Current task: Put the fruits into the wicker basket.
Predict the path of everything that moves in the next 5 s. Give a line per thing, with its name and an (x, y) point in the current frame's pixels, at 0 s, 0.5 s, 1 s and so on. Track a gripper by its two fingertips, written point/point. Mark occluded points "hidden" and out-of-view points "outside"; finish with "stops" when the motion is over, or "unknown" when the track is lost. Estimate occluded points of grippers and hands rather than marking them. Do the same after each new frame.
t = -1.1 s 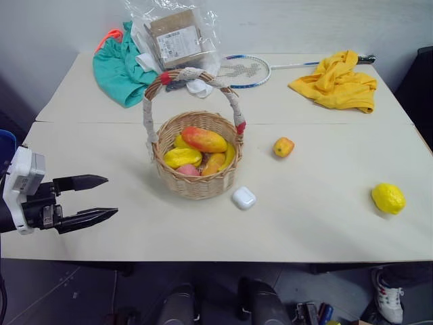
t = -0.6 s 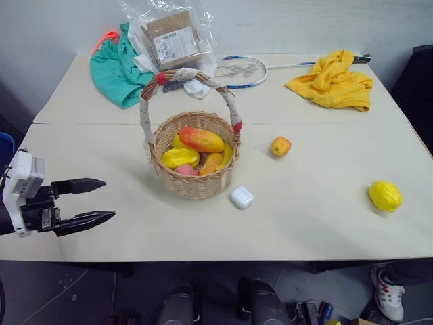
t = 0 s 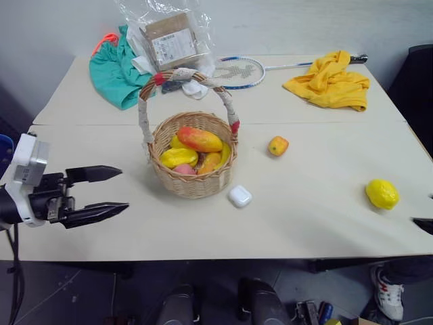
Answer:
white earbud case: (241, 197) (241, 197) (301, 182) (377, 164) (429, 172) hidden hidden (407, 204) stops
small yellow-red pear: (279, 146) (279, 146) (279, 146) (279, 146) (279, 146) (279, 146) (279, 146) (273, 144) (261, 148) (189, 137) (198, 160)
left gripper: (122, 172)/(129, 204) (183, 184)/(178, 228) (189, 176)/(184, 221) (195, 168)/(192, 211) (201, 159)/(199, 203) (196, 148)/(197, 190) (191, 136)/(195, 178) (185, 131)/(191, 174) (156, 122)/(168, 160) (135, 127)/(148, 165) (169, 129)/(178, 171)
right gripper: (429, 196)/(411, 219) (254, 188)/(241, 215) (303, 173)/(290, 192) (372, 160)/(362, 171) (410, 166)/(400, 174) (348, 147)/(333, 159) (286, 128)/(265, 144) (276, 133)/(260, 147) (264, 141)/(250, 154) (194, 127)/(176, 148) (279, 121)/(267, 141)

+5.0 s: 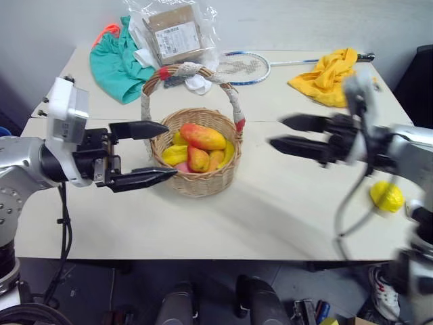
small yellow-red pear: (198, 160) (193, 160) (193, 160) (193, 160) (193, 160) (193, 160) (193, 160) (194, 158) (210, 139) (300, 120) (319, 140)
yellow lemon: (382, 194) (382, 194) (380, 193) (355, 184) (273, 161) (189, 149) (204, 152) (216, 147) (235, 138) (327, 124) (340, 152)
wicker basket: (192, 144) (192, 144) (192, 144) (192, 144) (192, 144) (192, 144) (192, 143) (190, 141) (209, 124) (310, 107) (332, 131)
left gripper: (169, 129)/(178, 171) (195, 142)/(198, 186) (197, 142)/(202, 186) (191, 140)/(196, 184) (163, 134)/(173, 174) (151, 124)/(162, 164) (154, 122)/(165, 162) (158, 115)/(168, 155) (162, 116)/(173, 155) (178, 113)/(187, 150) (193, 118)/(198, 152)
right gripper: (279, 121)/(267, 141) (404, 164)/(386, 181) (381, 173)/(371, 178) (350, 178)/(340, 187) (276, 154)/(260, 170) (197, 137)/(181, 157) (226, 123)/(212, 140) (225, 113)/(211, 118) (251, 104)/(241, 108) (357, 94)/(344, 98) (404, 141)/(371, 148)

